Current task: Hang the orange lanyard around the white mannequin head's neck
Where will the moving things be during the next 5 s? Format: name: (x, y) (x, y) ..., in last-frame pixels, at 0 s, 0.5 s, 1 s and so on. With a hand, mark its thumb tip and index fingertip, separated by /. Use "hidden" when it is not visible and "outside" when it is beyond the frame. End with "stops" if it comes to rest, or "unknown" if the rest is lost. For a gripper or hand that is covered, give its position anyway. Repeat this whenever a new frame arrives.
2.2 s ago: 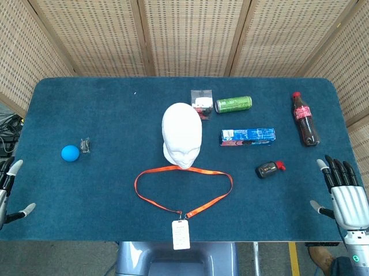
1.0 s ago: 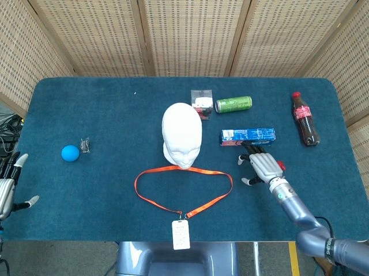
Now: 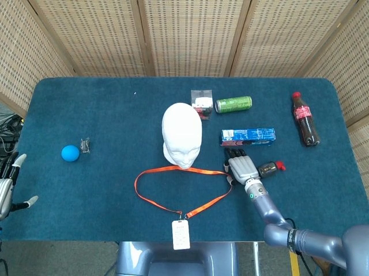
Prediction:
orange lanyard with white badge: (183, 204) (183, 204) (183, 204) (182, 204) (182, 204) (183, 204) (184, 204) (184, 204) (184, 206) (183, 207) (182, 191)
left robot hand: (37, 197)/(25, 155) (36, 197)/(25, 155) (52, 193)/(45, 151) (110, 172)/(114, 151) (131, 175)/(136, 160) (142, 175)/(146, 164) (147, 172)/(149, 164) (149, 172)/(150, 167) (148, 177)/(146, 174) (144, 178)/(141, 175) (139, 164)/(136, 161)
right robot hand: (228, 178)/(227, 171) (225, 177)/(225, 172) (224, 176)/(223, 171) (224, 176)/(224, 172) (224, 175)/(223, 171) (223, 175)/(223, 171) (223, 175)/(223, 172) (222, 175)/(222, 172) (224, 179)/(223, 175) (223, 182)/(223, 178) (219, 173)/(218, 169)

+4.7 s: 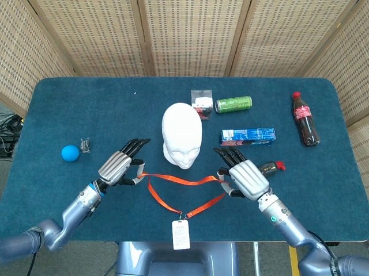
orange lanyard with white badge: (182, 207) (182, 180) (181, 154) (178, 134) (178, 138) (178, 147) (178, 152) stops
left robot hand: (142, 177)/(139, 175) (137, 155)/(134, 153) (135, 134)/(130, 133) (129, 116)/(124, 114) (129, 116)/(125, 111) (127, 119)/(121, 90) (106, 128)/(99, 82) (71, 155)/(65, 110) (51, 175)/(42, 131) (47, 180)/(36, 136) (47, 179)/(36, 135)
right robot hand: (222, 183)/(221, 179) (218, 166)/(217, 161) (219, 140)/(218, 135) (224, 110)/(225, 103) (220, 108)/(225, 88) (221, 108)/(229, 74) (240, 112)/(249, 70) (271, 135)/(272, 100) (258, 174)/(250, 149) (226, 195)/(212, 177) (206, 197)/(194, 181)

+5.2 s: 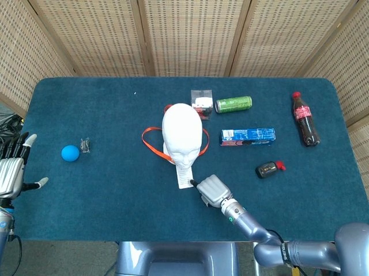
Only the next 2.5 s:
orange lanyard with white badge: (178, 152) (178, 163) (180, 181) (184, 195) stops
left robot hand: (47, 179)/(36, 135) (48, 179)/(36, 135) (48, 179)/(36, 136) (49, 180)/(38, 137) (48, 184)/(37, 141) (41, 189)/(28, 145)
right robot hand: (202, 197)/(191, 181) (202, 208)/(190, 194) (206, 226)/(192, 216) (212, 232)/(198, 226) (236, 193)/(221, 181) (298, 183)/(296, 142)

